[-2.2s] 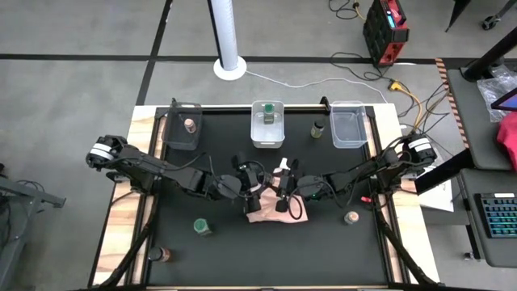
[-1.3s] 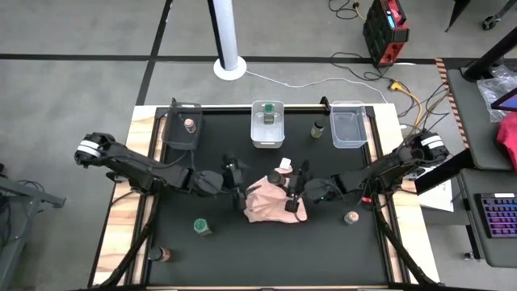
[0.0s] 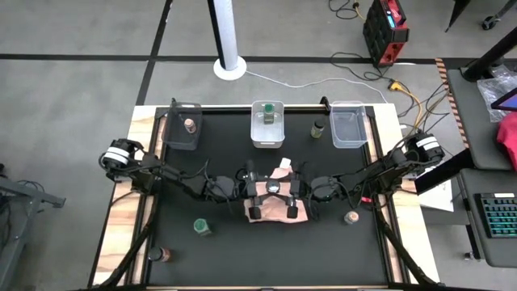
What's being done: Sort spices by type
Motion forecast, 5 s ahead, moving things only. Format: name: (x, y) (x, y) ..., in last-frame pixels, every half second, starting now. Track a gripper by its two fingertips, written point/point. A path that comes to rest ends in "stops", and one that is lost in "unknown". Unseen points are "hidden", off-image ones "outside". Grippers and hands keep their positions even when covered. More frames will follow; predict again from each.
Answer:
large black-capped spice jar: (273, 187) (266, 180) (266, 180) (266, 181) (275, 171) (288, 159) (311, 129) (331, 115) (339, 115) stops
left gripper: (274, 179)/(275, 194) (268, 175)/(271, 184) (268, 175)/(271, 184) (267, 174)/(271, 184) (262, 171)/(271, 185) (257, 169)/(271, 185) (254, 167)/(271, 183) stops
right gripper: (273, 180)/(271, 193) (281, 170)/(277, 190) (275, 170)/(268, 191) (271, 172)/(264, 191) (278, 163)/(272, 179) (288, 152)/(282, 164) (311, 123)/(305, 133) (333, 109)/(327, 120) (340, 108)/(334, 121) stops

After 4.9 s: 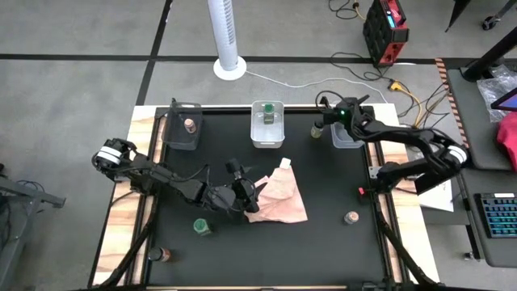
left gripper: (252, 167)/(267, 183) (252, 167)/(267, 183) (252, 167)/(267, 183) (252, 167)/(267, 183) (252, 167)/(267, 183) (253, 168)/(268, 184) (255, 173)/(268, 192) (257, 175)/(269, 193) (257, 176)/(269, 195) stops
right gripper: (340, 109)/(336, 121) (340, 109)/(336, 121) (341, 108)/(335, 123) (341, 106)/(334, 123) (342, 105)/(333, 124) (335, 109)/(327, 129) (319, 125)/(312, 145) (310, 140)/(309, 159) (306, 150)/(310, 168) (305, 153)/(311, 171) (315, 137)/(310, 148)

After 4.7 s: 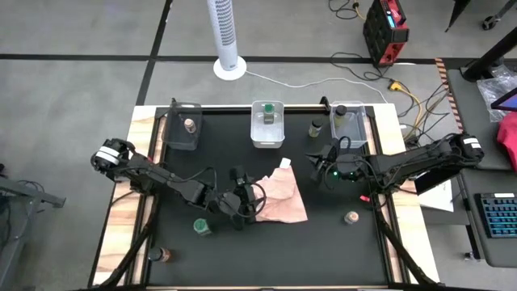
left gripper: (254, 177)/(266, 196) (254, 178)/(266, 197) (260, 184)/(266, 204) (237, 196)/(243, 215) (214, 207)/(221, 226) (191, 218)/(199, 238) (187, 215)/(197, 233) (187, 212)/(199, 230) (193, 209)/(206, 228) (201, 204)/(216, 221) (207, 172)/(218, 188)
right gripper: (305, 154)/(311, 171) (322, 125)/(309, 133) (303, 153)/(312, 162) (302, 152)/(311, 163) (301, 151)/(310, 163) (301, 150)/(309, 163) (301, 147)/(310, 161) (306, 144)/(314, 158) (319, 140)/(320, 154) (329, 137)/(324, 151) (321, 128)/(317, 145)

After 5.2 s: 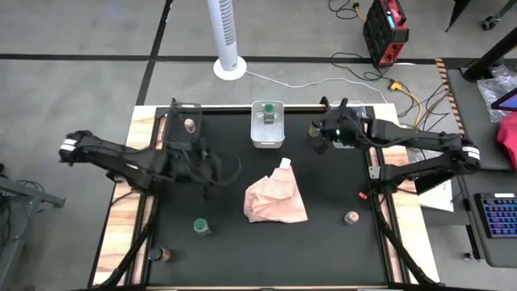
left gripper: (204, 155)/(214, 173) (197, 149)/(202, 167) (198, 151)/(202, 170) (199, 154)/(202, 173) (200, 157)/(202, 175) (198, 171)/(198, 190) (201, 198)/(198, 218) (203, 215)/(197, 235) (205, 217)/(197, 236) (207, 219)/(197, 238) (209, 219)/(198, 238)
right gripper: (317, 121)/(313, 140) (317, 127)/(317, 146) (321, 136)/(321, 155) (325, 145)/(325, 164) (329, 154)/(330, 173) (328, 151)/(328, 171) (325, 153)/(325, 172) (322, 154)/(322, 172) stops

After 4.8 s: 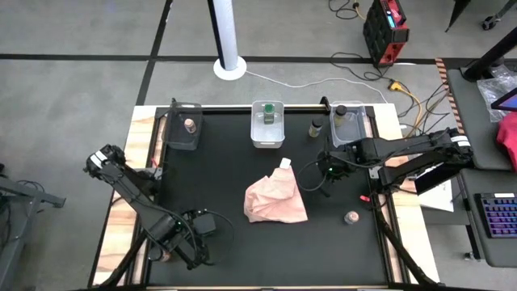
green-capped spice jar: hidden (203, 227) (203, 227) (203, 227) (204, 228) (206, 222) (229, 185) (253, 144) (266, 118) (268, 119) (267, 123)
left gripper: (208, 219)/(198, 238) (210, 219)/(199, 238) (210, 219)/(199, 237) (210, 220)/(200, 236) (208, 222)/(201, 234) (210, 216)/(204, 228) (231, 179)/(228, 192) (253, 138)/(254, 150) (265, 112)/(270, 124) (265, 113)/(271, 125) (265, 116)/(271, 128)

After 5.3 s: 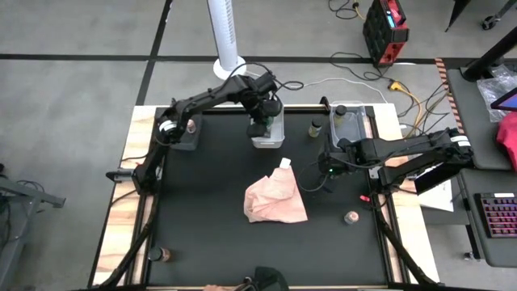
left gripper: (265, 118)/(271, 130) (265, 120)/(271, 131) (265, 120)/(271, 132) (264, 119)/(272, 134) (263, 115)/(272, 133) (263, 111)/(272, 129) (261, 107)/(271, 125) (260, 102)/(270, 120) (250, 118)/(255, 138) (229, 147)/(230, 167) (221, 162)/(229, 179)

